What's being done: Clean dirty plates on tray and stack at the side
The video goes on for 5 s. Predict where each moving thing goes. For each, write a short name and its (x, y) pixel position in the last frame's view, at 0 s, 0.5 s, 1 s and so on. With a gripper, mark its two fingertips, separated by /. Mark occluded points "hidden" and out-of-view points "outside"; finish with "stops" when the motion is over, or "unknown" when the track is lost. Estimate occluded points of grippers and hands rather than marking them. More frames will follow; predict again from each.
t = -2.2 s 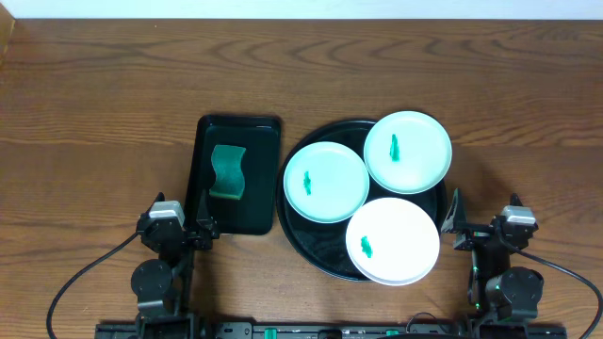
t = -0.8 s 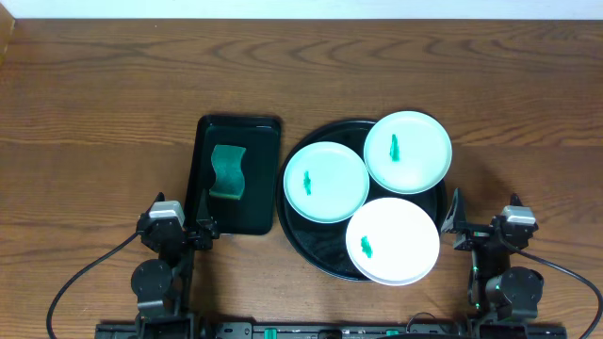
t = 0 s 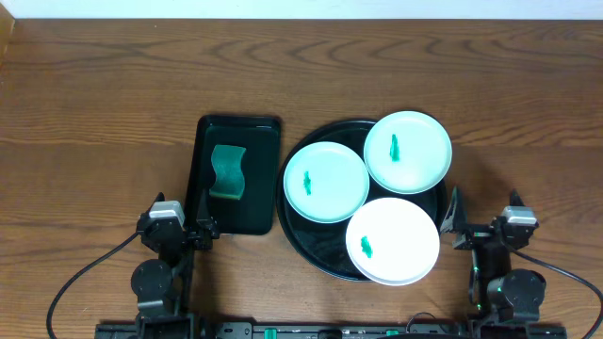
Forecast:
robot's right gripper: (456, 189)/(509, 192) (477, 188)/(539, 190) (475, 161)/(537, 161) (480, 150)/(545, 150) (468, 143)/(529, 143) (488, 150)/(492, 150) (472, 149)/(484, 150) (439, 138)/(459, 139) (420, 134)/(435, 134) (402, 145)/(417, 144) (379, 156)/(391, 154)

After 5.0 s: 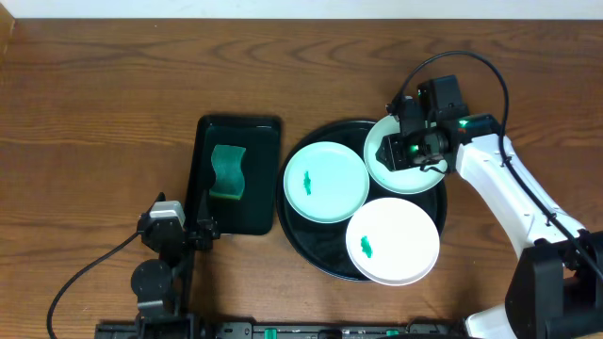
robot's left gripper: (164, 195)/(205, 193) (164, 195)/(205, 193) (164, 195)/(205, 193) (165, 194)/(205, 192) (149, 193)/(193, 188) (132, 164)/(180, 155) (154, 181)/(197, 169) (178, 178)/(192, 172) (186, 171)/(187, 171) (209, 156)/(210, 156) (203, 155)/(215, 153)
robot's right gripper: (379, 156)/(391, 154) (376, 160)/(388, 158) (375, 160)/(388, 157) (374, 161)/(388, 157) (371, 162)/(385, 158) (371, 162)/(386, 158) (371, 162)/(386, 158) (371, 162)/(386, 158) (371, 162)/(387, 158) (359, 165)/(398, 156) (361, 164)/(395, 156)

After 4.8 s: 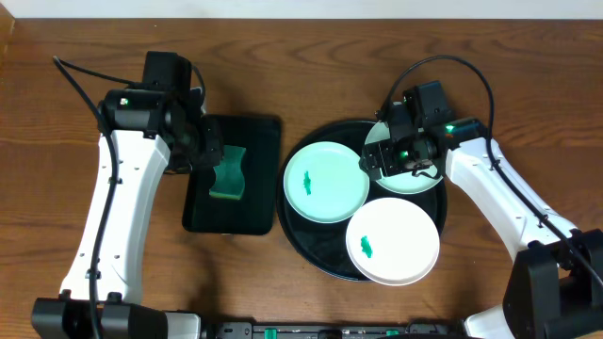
green sponge: (228, 172) (228, 172) (228, 172) (228, 172) (228, 172) (228, 172) (228, 172) (228, 172) (224, 167) (219, 162) (216, 157)
robot's left gripper: (205, 156)/(216, 154) (204, 150)/(216, 148) (210, 159)/(224, 157) (212, 159)/(230, 157) (216, 166)/(233, 163) (218, 168)/(234, 165) (219, 171)/(235, 168) (219, 172)/(236, 170) (226, 172)/(228, 172) (218, 160)/(221, 160) (213, 155)/(216, 155)
robot's right gripper: (361, 164)/(396, 156) (361, 164)/(395, 156) (361, 164)/(395, 156) (361, 164)/(395, 156) (361, 164)/(395, 156) (361, 164)/(395, 156) (361, 164)/(395, 156) (361, 164)/(395, 156) (361, 164)/(395, 156) (362, 169)/(396, 161) (357, 184)/(389, 177)

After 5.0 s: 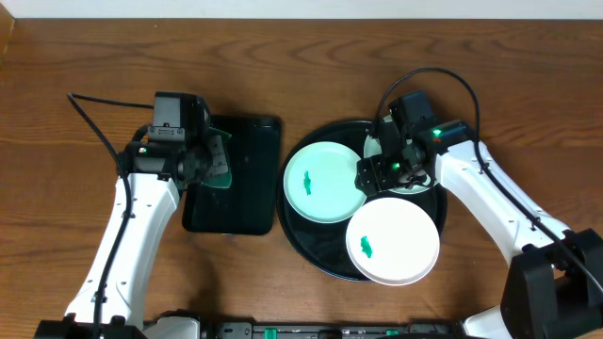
robot's right gripper: (357, 184)/(389, 177) (361, 183)/(366, 183) (368, 178)/(381, 178) (369, 176)/(383, 177) (365, 186)/(372, 186) (361, 181)/(370, 182) (364, 180)/(371, 180) (362, 182)/(367, 182) (364, 183)/(370, 184) stops

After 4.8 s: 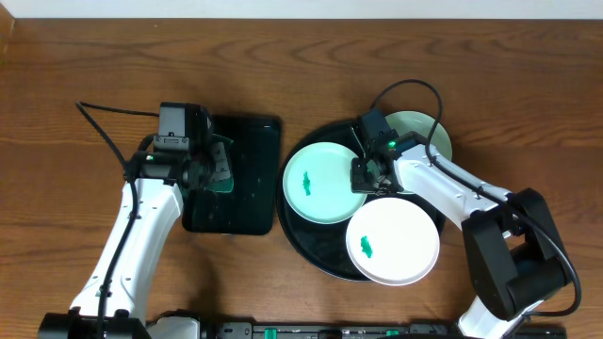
green sponge: (218, 164) (224, 162) (230, 160) (236, 158) (260, 161) (290, 165) (302, 174) (304, 177) (305, 178) (307, 176) (310, 175)
robot's left gripper: (215, 160)/(218, 160) (216, 160)/(218, 160) (226, 162)/(229, 162) (234, 151)/(236, 151) (252, 159)/(254, 159) (298, 154)/(300, 153) (300, 171)/(302, 171) (301, 175)/(303, 175) (304, 176)/(306, 176) (309, 174)/(311, 174) (330, 171)/(332, 171)

